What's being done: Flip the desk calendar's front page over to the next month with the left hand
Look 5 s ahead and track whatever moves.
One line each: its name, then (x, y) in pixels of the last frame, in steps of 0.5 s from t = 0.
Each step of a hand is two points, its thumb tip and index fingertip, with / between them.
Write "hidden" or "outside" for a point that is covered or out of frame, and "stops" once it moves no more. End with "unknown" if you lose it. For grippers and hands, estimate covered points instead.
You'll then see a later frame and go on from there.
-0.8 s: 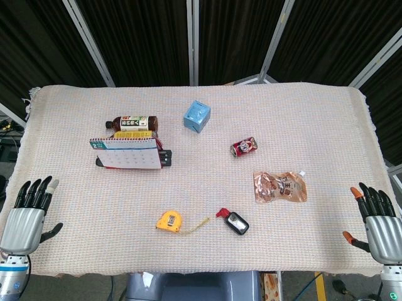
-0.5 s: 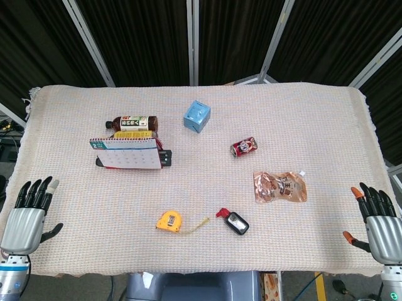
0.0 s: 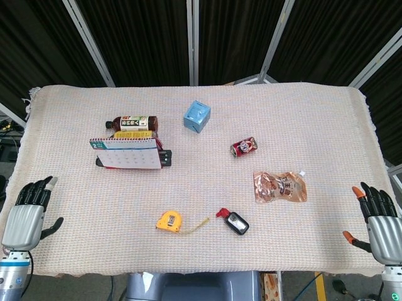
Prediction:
spiral-bound desk calendar: (128, 154) (128, 154) (128, 154) (128, 154) (129, 153) (130, 152) (129, 150) (128, 142) (129, 143) (131, 146) (131, 146)
left robot hand: (62, 219)/(55, 178) (61, 192)/(67, 169) (95, 189)/(94, 168) (101, 184)/(99, 164) (111, 179)/(108, 161) (120, 175)/(119, 158) (124, 167)/(130, 146) (120, 164)/(124, 128) (119, 168)/(126, 127) (111, 170)/(116, 127) (103, 172)/(105, 127)
right robot hand: (344, 233)/(354, 187) (344, 233)/(355, 187) (346, 232)/(358, 186) (347, 231)/(360, 186) (348, 231)/(361, 185) (348, 231)/(361, 185) (348, 231)/(362, 185) (351, 230)/(366, 184) (353, 229)/(369, 184) (351, 230)/(367, 184) (350, 230)/(364, 185)

